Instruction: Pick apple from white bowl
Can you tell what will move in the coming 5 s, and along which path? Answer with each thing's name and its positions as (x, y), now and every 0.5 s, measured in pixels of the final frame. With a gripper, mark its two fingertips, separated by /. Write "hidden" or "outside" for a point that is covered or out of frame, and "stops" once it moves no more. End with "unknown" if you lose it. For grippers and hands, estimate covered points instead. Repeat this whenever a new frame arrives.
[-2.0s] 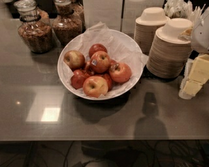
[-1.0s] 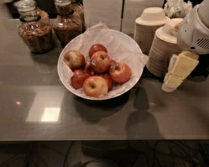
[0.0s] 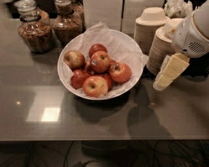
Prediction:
robot gripper with yellow fingers: (159, 88)/(156, 85) (145, 81)/(142, 78) (140, 79)/(138, 76) (125, 74)/(123, 71) (106, 68)/(104, 65) (97, 69)/(95, 66) (90, 69)/(88, 66) (91, 64)/(92, 59) (93, 68)/(94, 63) (96, 77)/(95, 74) (96, 79)/(96, 74)

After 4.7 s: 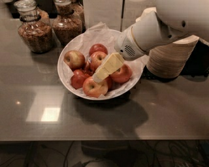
red-yellow apple with sticker: (99, 62) (99, 62) (99, 62) (93, 64) (93, 64) stops
robot gripper with yellow fingers: (97, 80)/(95, 77) (96, 78)/(96, 72) (94, 76)/(97, 67) (98, 67)/(104, 57) (99, 67)/(104, 56) (99, 67)/(104, 56) (94, 71)/(96, 65) (88, 76)/(87, 73) (87, 73)/(90, 63) (89, 67)/(94, 56) (89, 64)/(96, 53)

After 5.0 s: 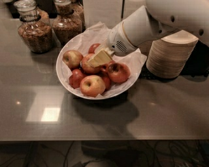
robot gripper with yellow fingers: (89, 64)/(96, 53) (89, 64)/(96, 53) (88, 67)/(93, 58) (87, 72)/(89, 66) (86, 77)/(84, 74) (83, 72)/(84, 68) (80, 68)/(84, 62) (80, 65)/(87, 57) (79, 67)/(85, 60) (79, 72)/(82, 65) (81, 73)/(82, 67)

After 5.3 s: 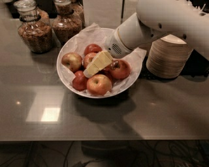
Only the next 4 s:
red-yellow apple with sticker: (93, 63) (93, 63) (95, 62) (97, 61) (97, 61) (98, 57) (104, 44) (102, 42) (95, 34)
robot gripper with yellow fingers: (87, 75)/(87, 71) (88, 74)/(90, 66) (90, 70)/(97, 57) (90, 69)/(99, 55) (90, 69)/(99, 55) (92, 65)/(100, 51) (99, 52)/(105, 39) (96, 50)/(102, 36) (89, 42)/(95, 27)

